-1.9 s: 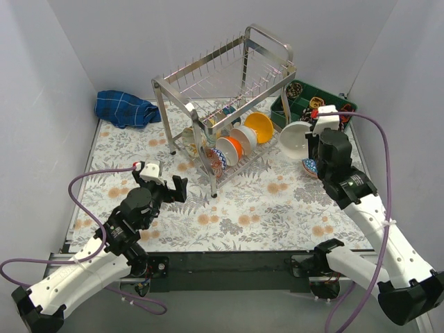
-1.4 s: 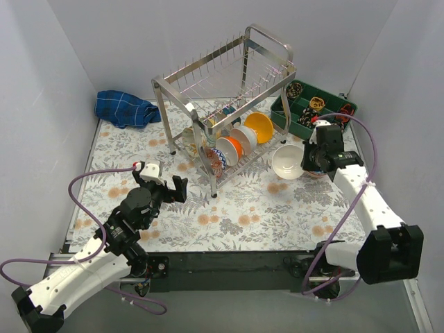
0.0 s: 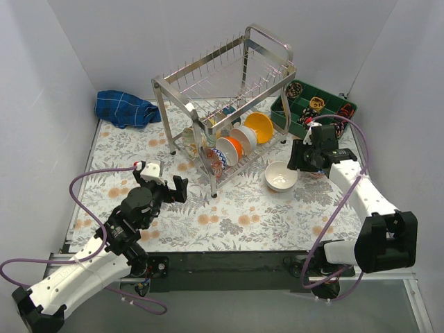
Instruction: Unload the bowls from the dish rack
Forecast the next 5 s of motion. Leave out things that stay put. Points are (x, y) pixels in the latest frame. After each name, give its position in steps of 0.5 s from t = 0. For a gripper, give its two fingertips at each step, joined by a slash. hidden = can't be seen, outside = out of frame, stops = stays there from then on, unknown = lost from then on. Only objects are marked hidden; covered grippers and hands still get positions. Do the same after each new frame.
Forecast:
yellow bowl: (258, 128) (258, 128) (259, 128) (259, 128) (260, 128) (267, 125) (276, 123) (258, 172) (246, 200) (244, 205) (244, 204)
robot's right gripper: (288, 166)/(299, 167) (274, 134)/(286, 133) (265, 125)/(275, 124) (270, 124)/(271, 124) (271, 124)/(272, 123) (277, 112)/(278, 112) (292, 121)/(293, 121) (270, 164)/(271, 164) (254, 202)/(255, 201) (249, 201)/(257, 198) (247, 179)/(266, 171)

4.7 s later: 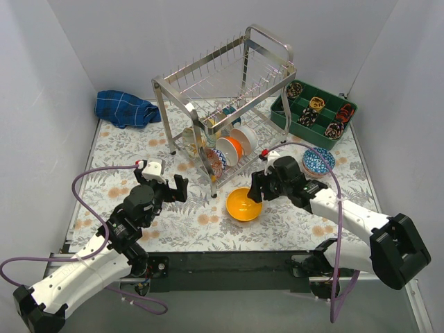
white bowl: (243, 140) (243, 140) (243, 140) (243, 140) (243, 140) (244, 140) (253, 139) (254, 132) (251, 132) (254, 135) (253, 136)
robot's right gripper: (248, 195)/(260, 190) (250, 167)/(270, 158) (252, 147)/(269, 141) (244, 139)/(258, 135) (241, 138)/(252, 134) (242, 138)/(254, 133) (249, 131)/(262, 125) (259, 125)/(260, 125) (262, 129)/(273, 129) (261, 124)/(274, 127) (263, 135)/(270, 136)

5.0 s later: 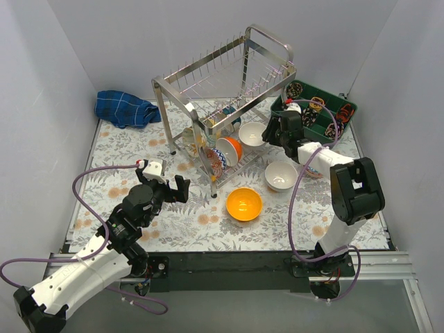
white bowl: (253, 136) (255, 138) (270, 135) (280, 168) (281, 174) stops
robot's right gripper: (263, 134)/(271, 136) (268, 138)/(268, 138) (284, 134)/(285, 134) (294, 168)/(295, 168) (294, 171)/(297, 171) (288, 164)/(303, 164) (261, 149)/(278, 144) (230, 148)/(244, 141) (225, 153)/(236, 148) (226, 151)/(236, 146) (232, 143)/(243, 137)

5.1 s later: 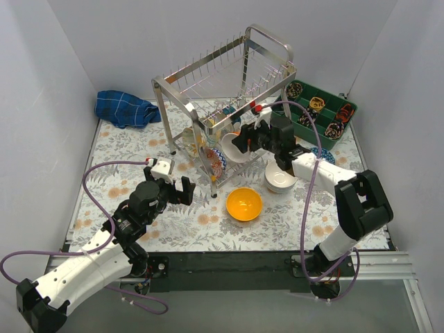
orange bowl with white interior: (237, 147) (234, 151) (241, 168) (243, 201) (243, 207) stops
robot's right gripper: (232, 140)/(243, 135) (244, 138)/(244, 138) (250, 152)/(250, 152) (247, 188)/(247, 187) (247, 192)/(248, 191) (245, 193)/(251, 187) (232, 173)/(246, 161) (215, 159)/(229, 152) (212, 164)/(224, 160) (213, 162)/(223, 158) (217, 160)/(229, 155)

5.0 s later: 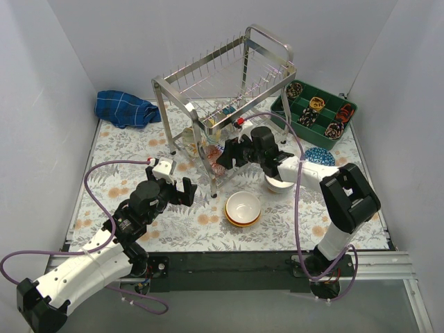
red and blue patterned bowl: (218, 160) (223, 153) (236, 154) (237, 177) (234, 192) (235, 197) (241, 201) (247, 204) (250, 199) (268, 180) (305, 156)
robot's left gripper: (172, 177)/(196, 185) (175, 178)/(199, 186) (187, 181)/(208, 185) (203, 186)/(221, 185) (217, 194)/(227, 193) (224, 197)/(225, 197) (227, 197)/(229, 198) (232, 198)/(234, 198) (229, 195)/(238, 197) (214, 182)/(239, 188) (181, 173)/(206, 175)
robot's right gripper: (217, 160)/(228, 155) (222, 153)/(234, 148) (235, 155)/(248, 153) (240, 177)/(248, 175) (238, 192)/(244, 190) (238, 197)/(243, 195) (248, 188)/(256, 184) (252, 194)/(260, 191) (262, 193)/(262, 193) (286, 171)/(286, 171) (325, 159)/(325, 159)

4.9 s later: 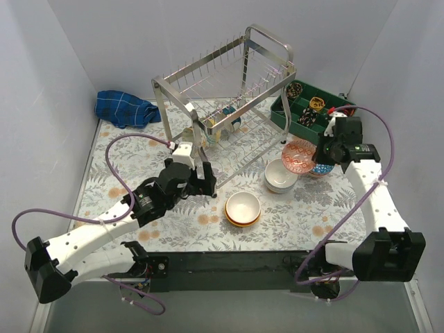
red and blue patterned bowl: (299, 156) (322, 154) (320, 157) stops
robot's left gripper: (191, 175)/(216, 178) (164, 176)/(189, 175) (156, 172)/(182, 170) (156, 171)/(181, 169) (156, 171)/(181, 168) (156, 172)/(181, 170) (157, 173)/(182, 172) stops
robot's right gripper: (314, 158)/(314, 158) (336, 160)/(336, 160) (331, 161)/(333, 162) (320, 148)/(341, 155) (266, 154)/(285, 151) (242, 140)/(259, 134) (230, 121)/(245, 113) (224, 121)/(238, 112) (224, 121)/(236, 113) (223, 123)/(235, 113) (228, 123)/(240, 113)

